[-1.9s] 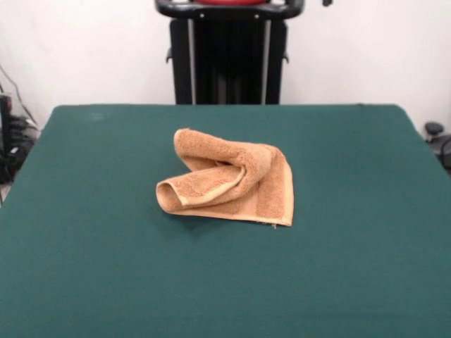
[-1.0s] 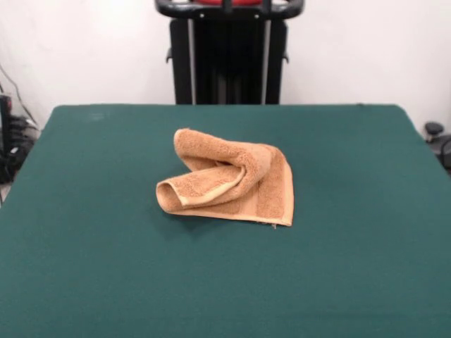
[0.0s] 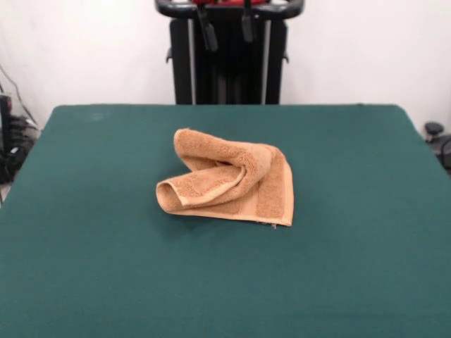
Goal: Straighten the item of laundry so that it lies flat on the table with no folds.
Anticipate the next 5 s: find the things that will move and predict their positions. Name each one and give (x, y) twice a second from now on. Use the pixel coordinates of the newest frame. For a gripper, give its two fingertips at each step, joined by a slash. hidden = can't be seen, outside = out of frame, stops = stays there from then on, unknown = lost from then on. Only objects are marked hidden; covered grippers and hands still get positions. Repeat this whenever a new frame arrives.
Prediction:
gripper: (249, 41)/(221, 47) (259, 44)/(241, 60) (270, 55)/(257, 75) (260, 77)/(247, 98) (257, 95)/(243, 116) (250, 90)/(236, 112) (216, 86)/(199, 108) (186, 105)/(165, 125) (165, 120)/(143, 141) (158, 128)/(136, 149) (135, 135)/(113, 156)

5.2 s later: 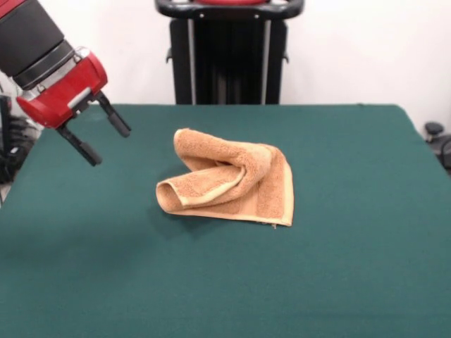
gripper: (128, 135)/(106, 156) (121, 133)/(99, 153) (124, 127)/(103, 148) (130, 127)/(111, 148) (147, 127)/(129, 149) (162, 136)/(143, 159) (170, 155)/(148, 177) (177, 164)/(155, 186) (194, 169)/(174, 192) (202, 176)/(183, 198) (201, 184)/(184, 205)

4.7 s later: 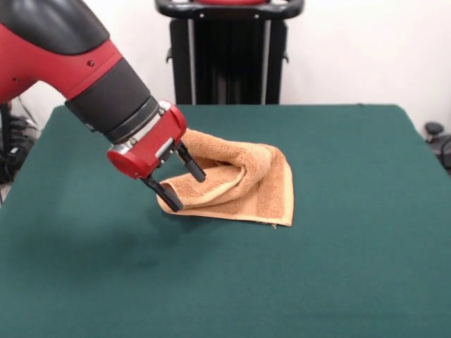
gripper: (203, 180)/(186, 202) (193, 186)/(177, 206) (176, 187)/(159, 207) (176, 184)/(158, 204) (175, 182)/(157, 202) (181, 177)/(164, 198) (190, 174)/(173, 195) (191, 174)/(174, 195) (184, 170)/(167, 190) (188, 156)/(173, 175) (198, 150)/(184, 169)

